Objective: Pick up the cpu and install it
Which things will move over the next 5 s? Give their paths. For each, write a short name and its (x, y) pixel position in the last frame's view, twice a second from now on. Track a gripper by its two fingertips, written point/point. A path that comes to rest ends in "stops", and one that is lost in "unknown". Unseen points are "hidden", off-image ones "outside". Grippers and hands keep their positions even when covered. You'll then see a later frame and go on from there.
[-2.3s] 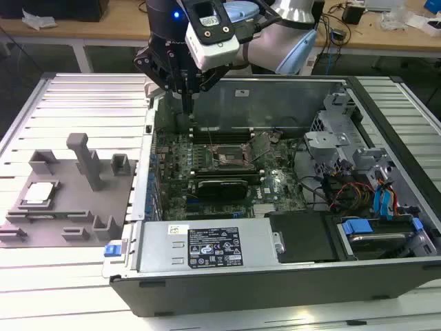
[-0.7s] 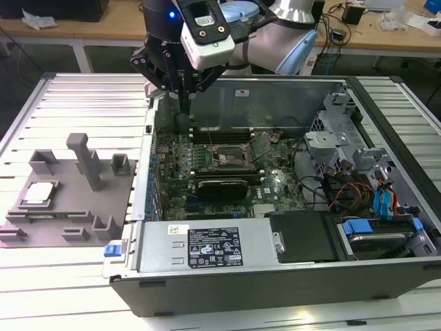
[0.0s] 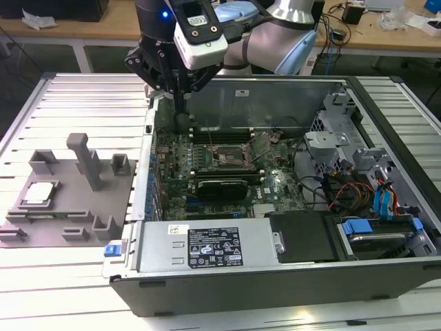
gripper: (181, 111)/(181, 111) (178, 111)/(177, 111) (173, 111)/(173, 111) (169, 111)/(169, 111) (164, 111)/(164, 111) (160, 111)/(159, 111) (153, 111)/(153, 111) (146, 112)/(145, 112) (138, 112)/(137, 112) (131, 112)/(130, 112) (124, 112)/(124, 112)

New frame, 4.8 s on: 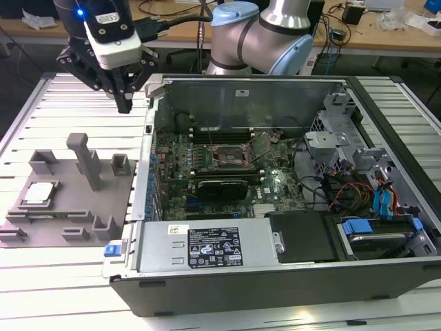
gripper: (127, 112)/(126, 112) (121, 112)/(121, 112) (113, 112)/(113, 112) (108, 113)/(107, 113) (101, 114)/(100, 114) (93, 115)/(93, 115) (87, 116)/(87, 116) (80, 117)/(79, 117) (73, 118)/(72, 118) (66, 119)/(66, 119) (60, 120)/(60, 120)

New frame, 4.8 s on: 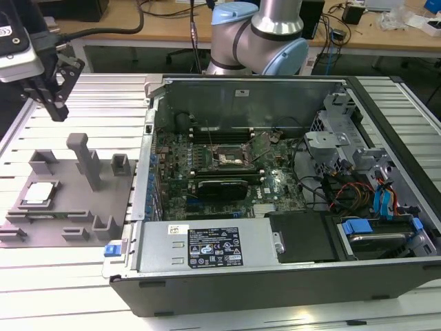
gripper: (62, 120)/(62, 120) (56, 120)/(56, 120) (51, 122)/(50, 122) (47, 125)/(47, 125) (41, 131)/(41, 131) (39, 136)/(38, 136) (37, 141)/(37, 141) (35, 145)/(35, 145) (32, 148)/(32, 148) stops

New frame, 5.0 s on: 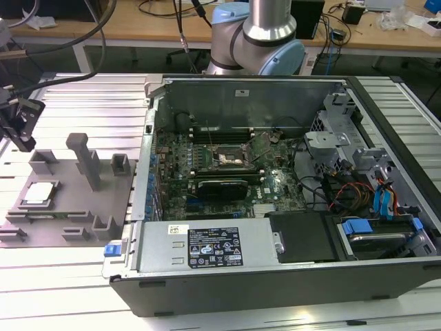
gripper: (30, 150)/(30, 150) (30, 150)/(30, 150) (30, 150)/(30, 150) (30, 156)/(30, 156) (29, 163)/(29, 163) (30, 169)/(30, 169) (30, 177)/(30, 177) (33, 184)/(32, 184) (35, 188)/(35, 188) (36, 190)/(36, 190) (37, 191)/(37, 191)

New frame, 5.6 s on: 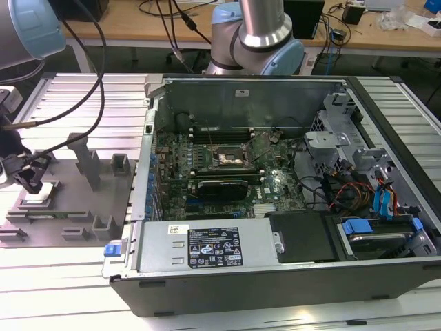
gripper: (38, 191)/(37, 191) (40, 191)/(36, 191) (45, 191)/(30, 191) (50, 191)/(24, 190) (52, 191)/(22, 190) (53, 192)/(24, 191) stops

